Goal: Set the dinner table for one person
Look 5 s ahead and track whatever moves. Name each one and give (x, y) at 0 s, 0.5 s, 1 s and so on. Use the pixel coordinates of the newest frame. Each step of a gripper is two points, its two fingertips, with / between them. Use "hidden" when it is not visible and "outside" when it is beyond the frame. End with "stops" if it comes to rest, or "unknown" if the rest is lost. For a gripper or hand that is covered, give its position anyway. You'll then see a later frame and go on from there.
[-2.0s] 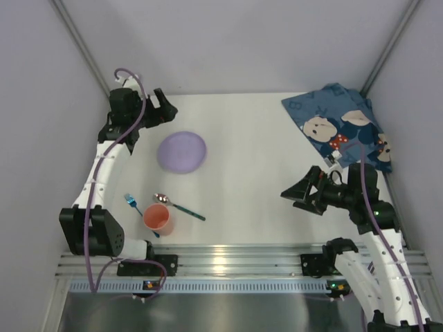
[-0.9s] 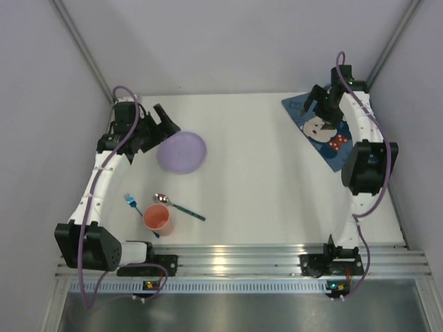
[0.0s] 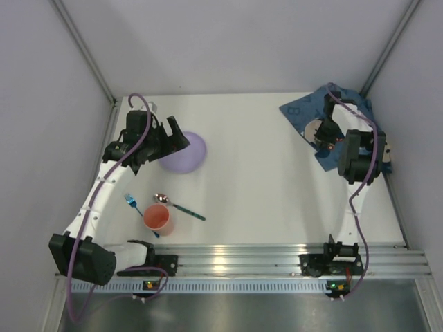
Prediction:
blue cartoon placemat: (337, 128) (315, 149) (307, 160) (307, 160) (306, 160) (282, 168) (269, 173) stops
purple plate: (181, 152) (181, 152) (181, 152) (181, 152) (181, 152) (181, 152) (180, 154) (179, 154) (179, 154) (185, 145) (210, 125)
robot's left gripper: (167, 152)/(188, 143) (165, 151)/(187, 143) (210, 153)/(232, 152) (228, 177)/(249, 178) (248, 175)/(249, 175) (218, 179)/(218, 179) (194, 181)/(202, 180) (157, 157)/(176, 148) (152, 169)/(165, 161) (158, 156)/(158, 156) (191, 129)/(191, 129)
robot's right gripper: (318, 151)/(318, 151) (256, 163)/(265, 168) (267, 142)/(285, 155) (292, 167)/(314, 179) (297, 186)/(319, 198) (298, 190)/(321, 201) (297, 197)/(319, 209) (297, 196)/(320, 208) (300, 199)/(323, 210) (301, 197)/(325, 208) (302, 197)/(325, 208)

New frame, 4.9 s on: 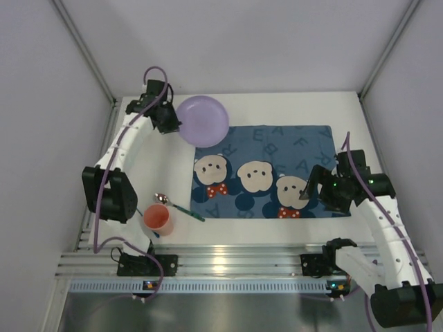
purple plate: (202, 121) (261, 155) (267, 168) stops
salmon pink cup: (159, 219) (159, 219) (159, 219) (159, 219) (159, 219) (159, 219) (179, 197) (211, 163) (245, 142) (263, 132) (260, 131)
robot's left gripper: (177, 130)/(177, 130) (237, 155)/(237, 155) (231, 162)/(251, 161) (162, 151)/(186, 144) (149, 189)/(173, 177) (157, 211)/(179, 199) (171, 207)/(171, 207) (205, 147)/(205, 147) (252, 117)/(252, 117) (261, 117)/(261, 117) (262, 120)/(262, 120)
robot's right gripper: (302, 197)/(325, 208) (303, 201)/(327, 212) (304, 211)/(328, 221) (302, 201)/(326, 211) (298, 200)/(322, 208) (297, 203)/(321, 211) (297, 202)/(320, 210) (275, 172)/(299, 174) (253, 145)/(279, 145) (257, 130)/(277, 128) (270, 131)/(270, 131)

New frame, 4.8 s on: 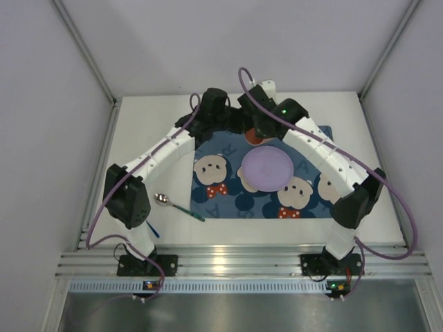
salmon pink cup: (261, 133) (260, 129) (294, 120) (313, 124) (310, 132) stops
green-handled spoon: (179, 207) (179, 207) (179, 207) (179, 207) (179, 207) (179, 207) (179, 207) (179, 207) (179, 199) (201, 172) (249, 147)
robot's left gripper: (262, 118)/(262, 118) (263, 126)/(265, 113) (255, 136)/(262, 114) (215, 127)/(231, 112) (176, 180)/(195, 169) (172, 194)/(191, 183) (170, 218)/(187, 208) (172, 216)/(187, 209) (176, 208)/(178, 208) (194, 162)/(196, 161) (248, 147)/(250, 146)
robot's right gripper: (267, 130)/(270, 130) (273, 128)/(273, 128) (294, 120)/(295, 120) (337, 130)/(338, 130) (321, 136)/(322, 137) (307, 130)/(325, 138) (301, 131)/(326, 139) (294, 174)/(320, 180) (296, 173)/(321, 180) (263, 173)/(283, 174) (243, 174)/(252, 174)

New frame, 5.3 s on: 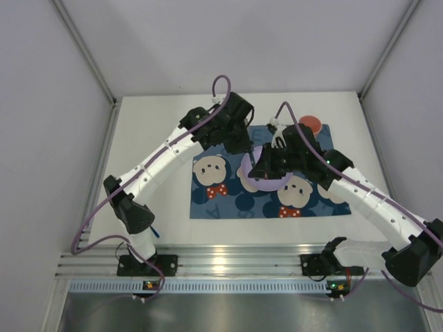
green-handled spoon: (249, 149) (288, 158) (308, 168) (305, 172) (309, 173) stops
blue fork: (142, 215) (142, 215) (142, 215) (142, 215) (142, 215) (142, 215) (142, 215) (142, 214) (144, 209) (137, 192) hidden
robot's left gripper: (248, 150)/(250, 149) (194, 163)/(219, 153) (170, 186)/(195, 174) (172, 190)/(196, 179) (173, 188)/(197, 177) (146, 209)/(164, 191) (145, 233)/(158, 212) (147, 231)/(156, 218) (154, 219)/(154, 219) (148, 209)/(148, 209) (183, 163)/(183, 163)
robot's right gripper: (251, 174)/(252, 174) (295, 187)/(296, 187) (302, 184)/(302, 184) (302, 191)/(303, 191) (304, 192)/(325, 194) (300, 180)/(326, 185) (293, 194)/(318, 200) (294, 195)/(319, 199) (298, 199)/(324, 203) stops

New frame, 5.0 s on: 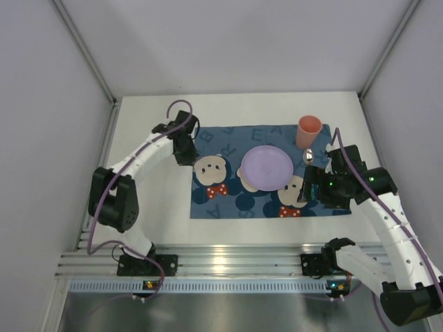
robot's left gripper: (193, 165)/(193, 165) (220, 185)/(220, 185) (206, 177)/(225, 175) (158, 167)/(177, 164) (152, 167)/(170, 167) (142, 167)/(163, 165) stops
robot's right gripper: (299, 200)/(325, 205) (300, 204)/(326, 210) (300, 205)/(326, 210) (303, 197)/(329, 201) (308, 194)/(333, 196) (299, 182)/(323, 183) (304, 178)/(328, 177) (320, 190)/(344, 192) (324, 202)/(348, 205) (326, 208)/(348, 210) (331, 216)/(353, 217)

